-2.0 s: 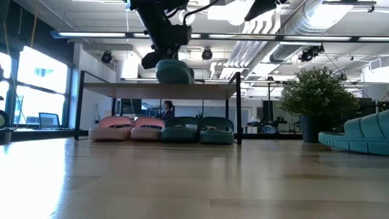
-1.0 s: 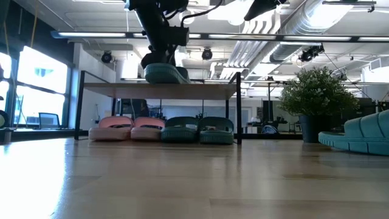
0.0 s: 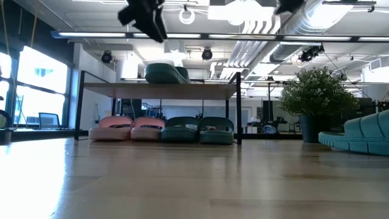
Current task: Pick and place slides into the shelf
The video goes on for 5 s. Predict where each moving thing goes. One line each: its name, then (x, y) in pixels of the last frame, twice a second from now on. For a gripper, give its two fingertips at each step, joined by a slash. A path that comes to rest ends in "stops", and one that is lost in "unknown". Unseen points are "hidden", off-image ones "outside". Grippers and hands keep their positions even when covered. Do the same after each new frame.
teal slide sandal: (368, 135) (368, 135) (368, 135) (366, 134) (364, 133) (347, 105) (307, 36) (259, 4) (222, 19) (212, 39) (212, 52)
robot's left gripper: (167, 35)/(164, 39) (169, 14)/(162, 16) (166, 10)/(159, 12) (165, 11)/(158, 12) (164, 12)/(157, 13) (164, 12)/(157, 13) (164, 13)/(157, 13) (163, 12)/(157, 11) outside outside outside
robot's right gripper: (280, 6)/(274, 15) (365, 20)/(352, 29) outside outside outside (385, 122)/(384, 122) (344, 46)/(344, 46) outside (226, 7)/(226, 7) (212, 55)/(212, 55) (219, 65)/(219, 65)

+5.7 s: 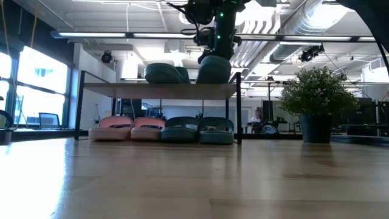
teal slide sandal: (167, 74) (167, 74) (167, 74) (167, 74) (167, 74) (167, 74) (167, 75) (168, 74) (170, 74) (175, 73) (176, 74)
robot's left gripper: outside outside outside outside (157, 24)/(153, 28) (168, 57)/(166, 63) (173, 66)/(171, 73) (174, 69)/(174, 70) (171, 66)/(171, 67) (172, 62)/(172, 63) (175, 69)/(175, 70)
robot's right gripper: (219, 73)/(219, 73) (218, 75)/(219, 73) (217, 76)/(220, 73) (216, 78)/(221, 72) (215, 75)/(219, 69) (224, 46)/(229, 42) (246, 10)/(252, 9) (258, 2)/(265, 1) (262, 1)/outside stops

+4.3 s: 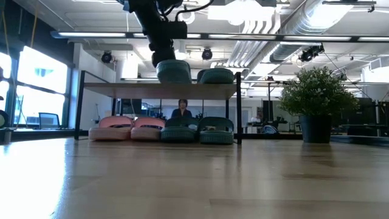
robot's left gripper: (172, 62)/(172, 63) (174, 64)/(174, 64) (177, 68)/(177, 68) (180, 68)/(180, 68) (180, 67)/(181, 70) (179, 65)/(181, 71) (177, 62)/(179, 68) (186, 51)/(187, 51) outside outside outside
robot's right gripper: (263, 1)/outside (263, 1)/outside (263, 1)/outside (263, 1)/outside (263, 2)/(269, 0) (264, 3)/(270, 1) (264, 3)/(270, 1) (264, 4)/(270, 2) outside outside outside

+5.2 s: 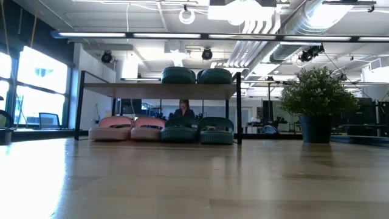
robot's left gripper: outside outside outside outside outside outside outside outside (94, 36)/(94, 36) stops
robot's right gripper: outside outside outside outside outside outside outside (318, 1)/(318, 1) (313, 27)/(313, 27) (306, 65)/(306, 65) (304, 67)/(304, 67)

